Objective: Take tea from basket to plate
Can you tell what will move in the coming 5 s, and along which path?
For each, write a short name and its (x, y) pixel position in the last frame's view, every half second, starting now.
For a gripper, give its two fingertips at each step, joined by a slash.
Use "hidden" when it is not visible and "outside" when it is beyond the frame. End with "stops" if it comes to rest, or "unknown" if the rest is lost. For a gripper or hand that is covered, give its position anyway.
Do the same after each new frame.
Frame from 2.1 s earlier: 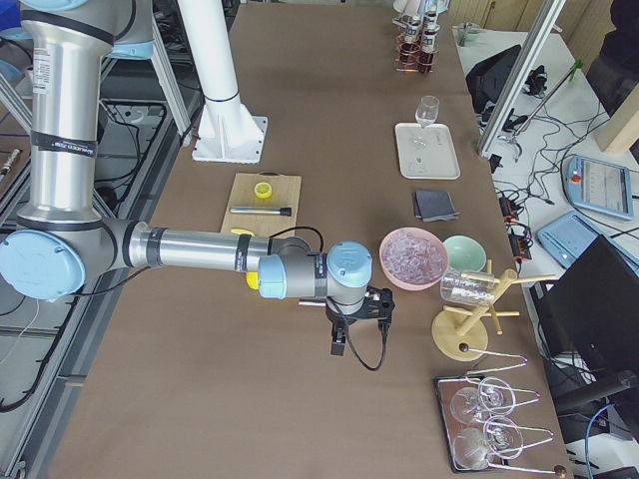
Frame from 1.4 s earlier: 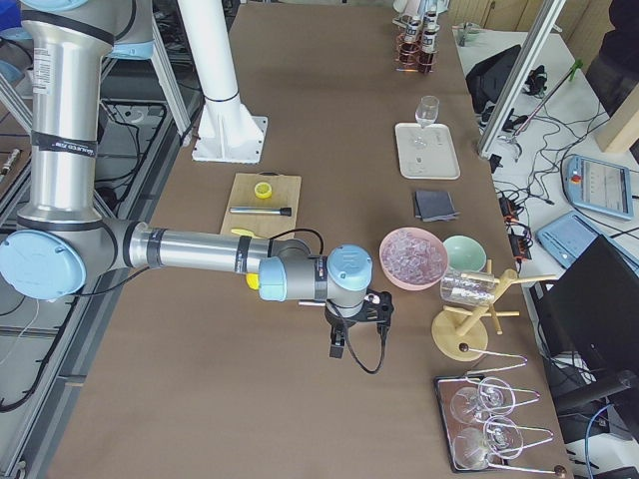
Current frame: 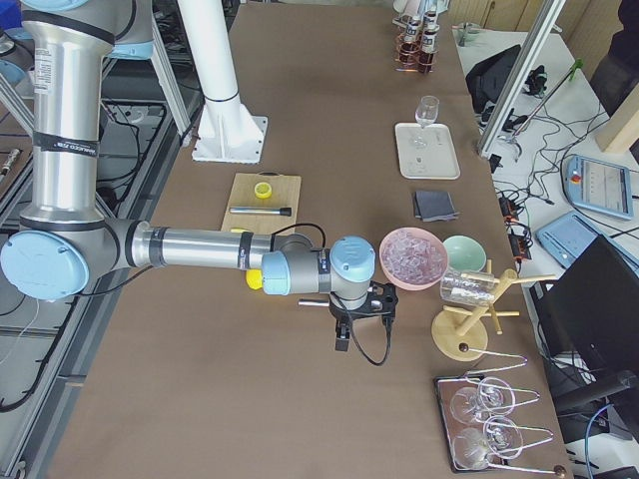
copper wire basket: (416, 47) (416, 47) (416, 47) (416, 47) (416, 47) (416, 47) (416, 47) (416, 46) (417, 40) (417, 34) (406, 35)
tea bottle with white cap: (409, 41) (409, 41) (409, 41) (409, 41) (409, 41) (409, 41) (409, 41) (409, 40) (410, 33) (410, 26) (398, 28)
tea bottle with white cap: (427, 33) (427, 33) (427, 33) (427, 33) (427, 33) (427, 33) (427, 33) (427, 32) (428, 26) (428, 21) (418, 23)
robot's left gripper: outside/(372, 4) outside outside outside outside outside (419, 5)/outside (422, 6)/(438, 1) (428, 4)/(433, 2) outside outside
robot's right gripper: (345, 311)/(342, 345) (355, 301)/(353, 335) (365, 281)/(367, 313) (376, 225)/(386, 253) (368, 166)/(386, 189) (360, 142)/(383, 158) (357, 116)/(383, 126) (357, 113)/(384, 120) (354, 120)/(380, 129) (343, 119)/(368, 128) (338, 118)/(363, 126)

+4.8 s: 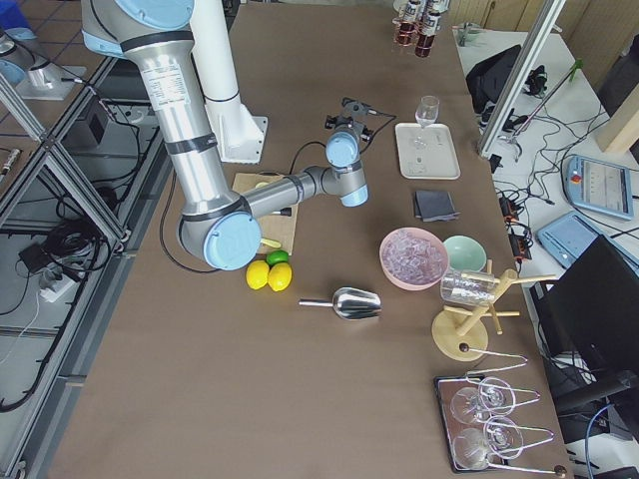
tea bottle with white cap: (426, 32) (405, 52) (384, 72) (363, 92) (360, 109) (360, 123) (364, 131) (359, 138) (355, 140) stops
copper wire basket: (415, 28) (393, 47) (371, 66) (349, 84) (345, 99) (344, 112) (348, 121) (348, 128) (345, 130) stops
tea bottle with white cap: (407, 21) (385, 39) (362, 58) (340, 76) (335, 93) (333, 107) (337, 115) (336, 120) (333, 122) stops
tea bottle with white cap: (426, 16) (406, 32) (385, 49) (365, 66) (358, 80) (356, 92) (362, 100) (363, 107) (361, 110) (356, 110) (352, 110)
robot's left gripper: outside outside (376, 7)/(381, 7) (358, 38)/(364, 37) (349, 59)/(355, 58) (348, 69)/(354, 68) (354, 78)/(360, 76) (355, 80)/(361, 79) (351, 83)/(357, 81) (347, 84)/(353, 83) (345, 86)/(351, 85)
robot's right gripper: (339, 120)/(363, 128) (339, 115)/(364, 123) (338, 112)/(364, 119) (336, 114)/(363, 116) (335, 116)/(362, 117) (334, 118)/(361, 120) (334, 119)/(361, 121) (335, 119)/(362, 121) (338, 115)/(364, 118) (352, 112)/(376, 116) (360, 111)/(384, 117)

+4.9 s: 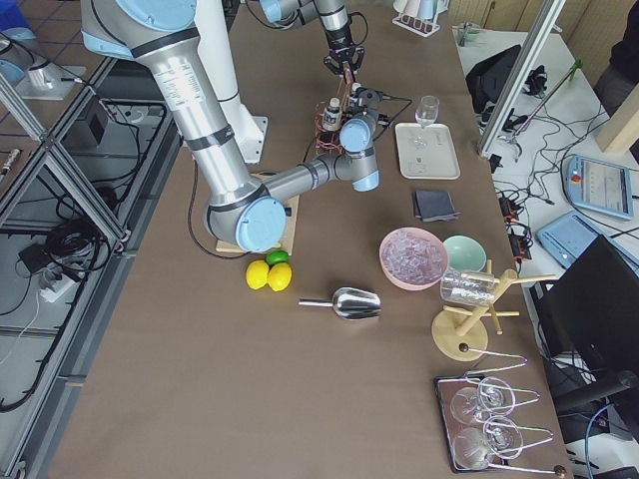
tea bottle with white cap: (353, 140) (353, 140) (352, 140) (352, 140) (352, 140) (354, 136) (359, 124) (365, 111) (385, 116) (408, 123) (424, 129)
copper wire basket: (340, 132) (340, 132) (340, 132) (340, 132) (340, 132) (341, 132) (341, 133) (341, 134) (342, 127) (342, 119) (344, 107)
tea bottle with white cap: (329, 125) (329, 125) (329, 125) (329, 125) (329, 125) (329, 125) (330, 126) (330, 127) (331, 120) (331, 112) (334, 100)
tea bottle with white cap: (352, 110) (352, 110) (352, 110) (352, 110) (352, 110) (352, 110) hidden hidden hidden hidden (358, 90)
robot's left gripper: (345, 86)/(351, 85) (345, 86)/(351, 85) (345, 86)/(351, 85) (345, 86)/(351, 85) (344, 86)/(350, 84) (344, 85)/(350, 84) (344, 85)/(350, 84) (343, 85)/(350, 84) (343, 85)/(349, 83) (343, 76)/(349, 74) (344, 60)/(350, 58)
robot's right gripper: (361, 111)/(384, 116) (355, 109)/(377, 116) (351, 110)/(372, 117) (352, 115)/(370, 121) (356, 118)/(366, 121) (356, 118)/(365, 120) (359, 108)/(368, 111) (361, 84)/(371, 87) (374, 81)/(384, 85) (409, 92)/(419, 95) (430, 98)/(439, 101)

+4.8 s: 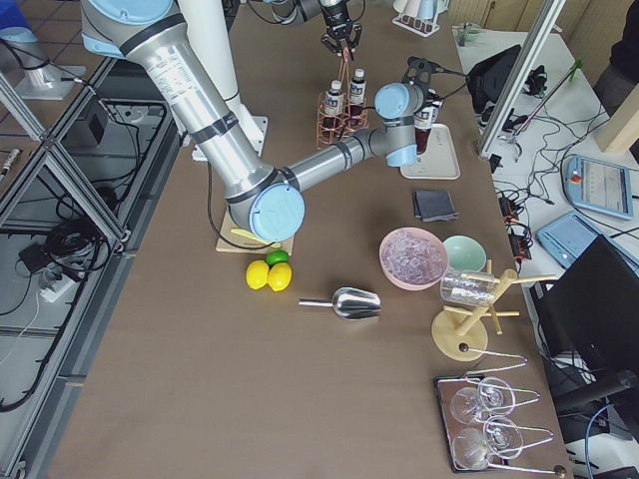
tea bottle with white cap: (422, 127) (427, 132) (430, 137) (429, 143) stops
copper wire basket: (342, 114) (346, 98) (355, 81) (373, 62) (390, 47) (407, 35) (420, 27) (423, 31) (426, 35) (426, 41) (426, 41)
tea bottle with white cap: (332, 108) (337, 89) (347, 70) (366, 50) (383, 37) (399, 27) (412, 20) (416, 23) (420, 26) (417, 32) (417, 32)
tea bottle with white cap: (356, 96) (361, 81) (370, 64) (387, 45) (402, 32) (418, 23) (430, 17) (434, 20) (438, 23) (436, 29) (436, 29)
robot's left gripper: (344, 66)/(350, 64) (348, 49)/(354, 47) (361, 30)/(367, 28) (381, 10)/(386, 9) outside outside outside outside outside outside outside
robot's right gripper: (425, 95)/(434, 98) (431, 103)/(440, 106) (432, 117)/(440, 120) (432, 122)/(439, 126) (429, 121)/(436, 125) (428, 122)/(436, 125) (423, 118)/(438, 126) (421, 112)/(443, 123) (421, 107)/(445, 118) (410, 117)/(432, 132) (391, 164)/(407, 185)

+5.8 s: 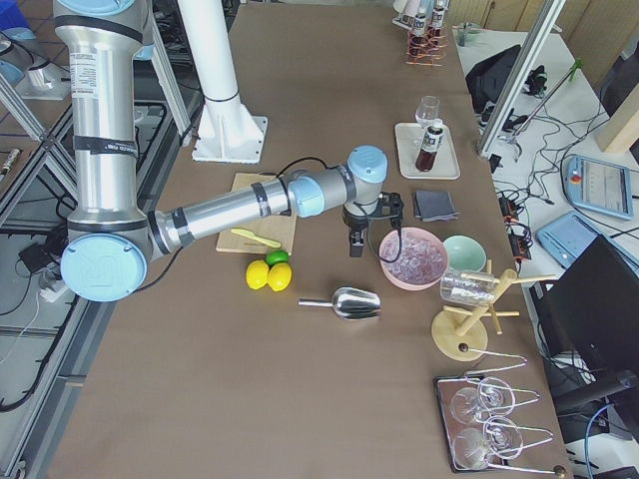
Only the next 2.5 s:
robot's left gripper: outside outside (381, 0)/(391, 3) (371, 2)/(375, 8) (362, 1)/(363, 7) outside/(356, 0)
robot's right gripper: (351, 231)/(352, 258) (320, 288)/(321, 320) (302, 320)/(299, 356) (303, 325)/(300, 361) stops

